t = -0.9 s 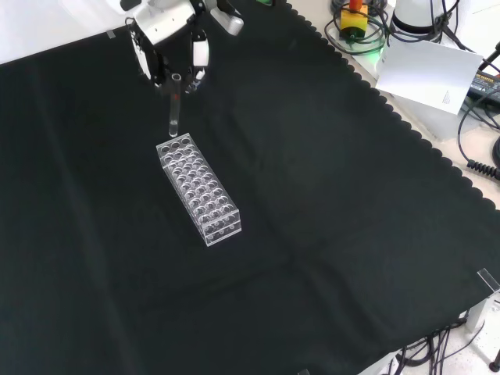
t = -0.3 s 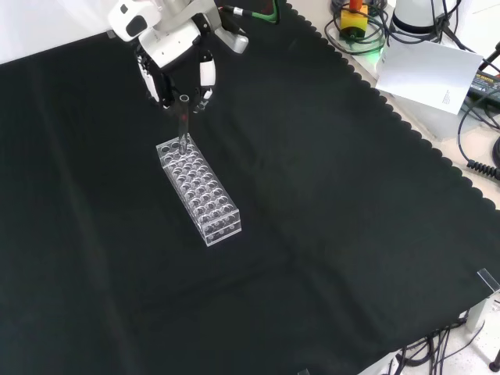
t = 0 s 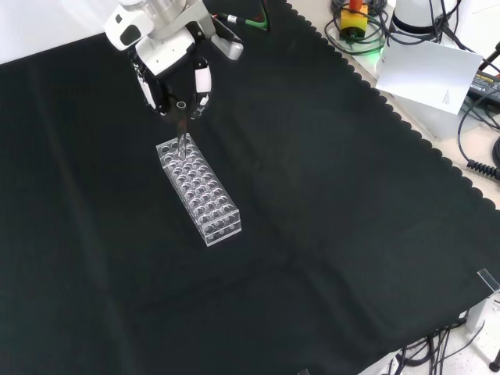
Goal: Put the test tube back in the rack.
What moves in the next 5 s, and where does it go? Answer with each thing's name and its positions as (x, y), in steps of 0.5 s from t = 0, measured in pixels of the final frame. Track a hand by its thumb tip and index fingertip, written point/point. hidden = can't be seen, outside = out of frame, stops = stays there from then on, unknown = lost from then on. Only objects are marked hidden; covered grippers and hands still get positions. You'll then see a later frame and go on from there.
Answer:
clear test tube: (181, 131) (180, 145) (179, 159) (179, 159) (179, 160) (182, 166) (184, 171) (186, 176) (188, 180) (192, 185) (191, 186)
white and black robot hand: (192, 117)/(173, 116) (190, 130)/(171, 130) (187, 143)/(168, 145) (186, 143)/(167, 145) (185, 143)/(166, 146) (187, 148)/(169, 152) (190, 154)/(172, 158) (191, 159)/(173, 164) (194, 164)/(177, 170) (196, 168)/(180, 176) (203, 175)/(146, 194)

